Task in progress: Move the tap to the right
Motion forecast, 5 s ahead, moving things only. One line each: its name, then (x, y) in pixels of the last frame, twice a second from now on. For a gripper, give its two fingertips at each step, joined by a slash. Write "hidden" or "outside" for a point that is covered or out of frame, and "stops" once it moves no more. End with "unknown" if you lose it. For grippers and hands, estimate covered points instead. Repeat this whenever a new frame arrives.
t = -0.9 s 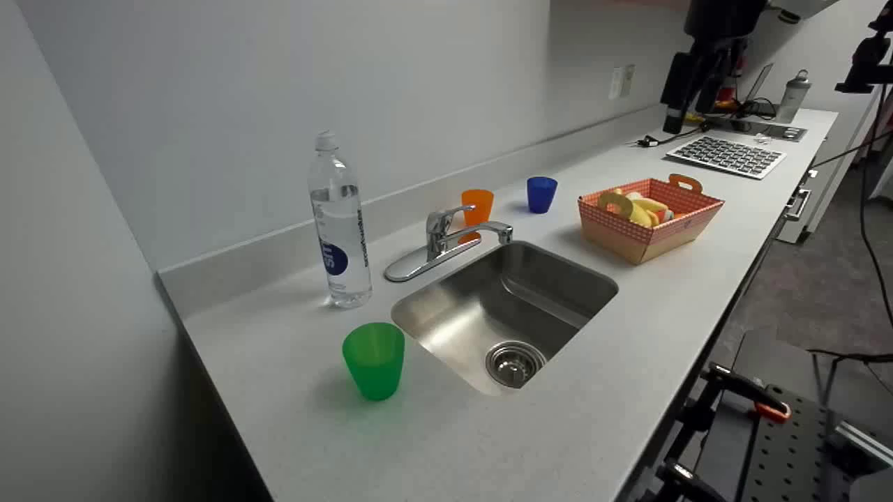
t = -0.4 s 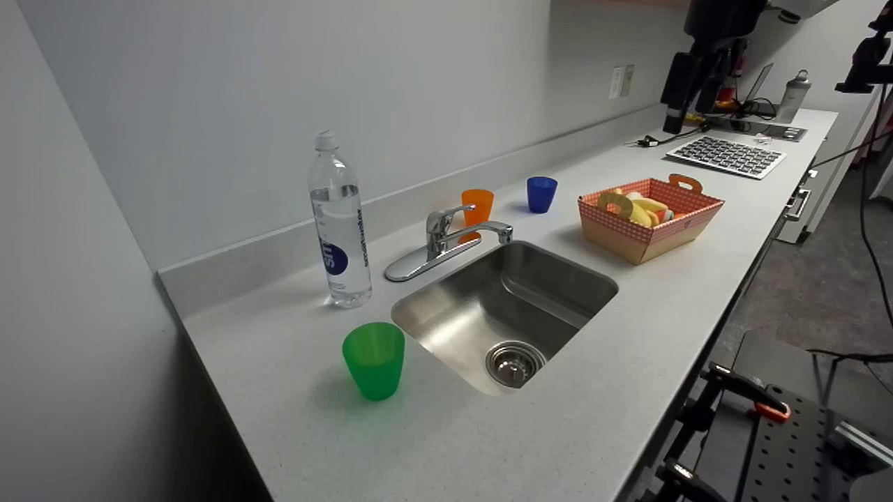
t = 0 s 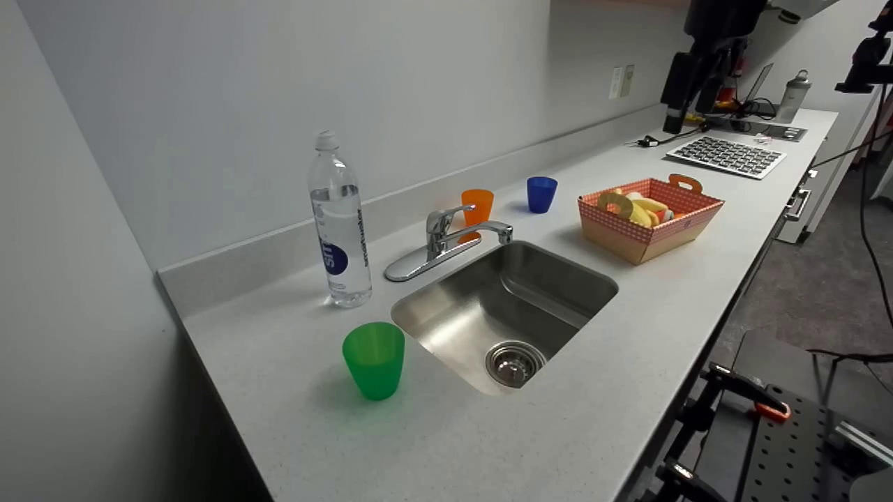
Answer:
gripper: (703, 110)/(673, 130) (703, 110)/(673, 130) (703, 110)/(673, 130) (702, 111)/(673, 131) (697, 118)/(666, 137) (672, 126)/(641, 143) (630, 132)/(599, 146) (595, 134)/(565, 149) (593, 132)/(562, 148) (589, 137)/(559, 153) (551, 166)/(521, 183)

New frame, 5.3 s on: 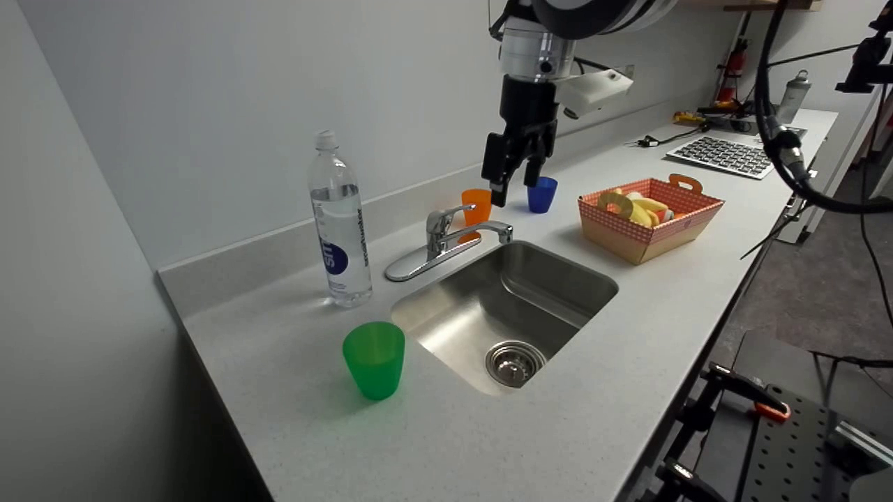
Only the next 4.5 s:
chrome tap spout: (479, 230) (479, 230) (479, 230) (479, 230) (479, 230) (482, 228) (489, 224) (494, 217) stops
gripper: (530, 185)/(500, 203) (490, 203)/(456, 221) (471, 220)/(430, 237) (477, 235)/(449, 248) (485, 239)/(481, 241) (488, 235)/(488, 236) (507, 229)/(506, 229) (530, 217)/(529, 217) (557, 212)/(556, 212) (567, 192)/(563, 194)

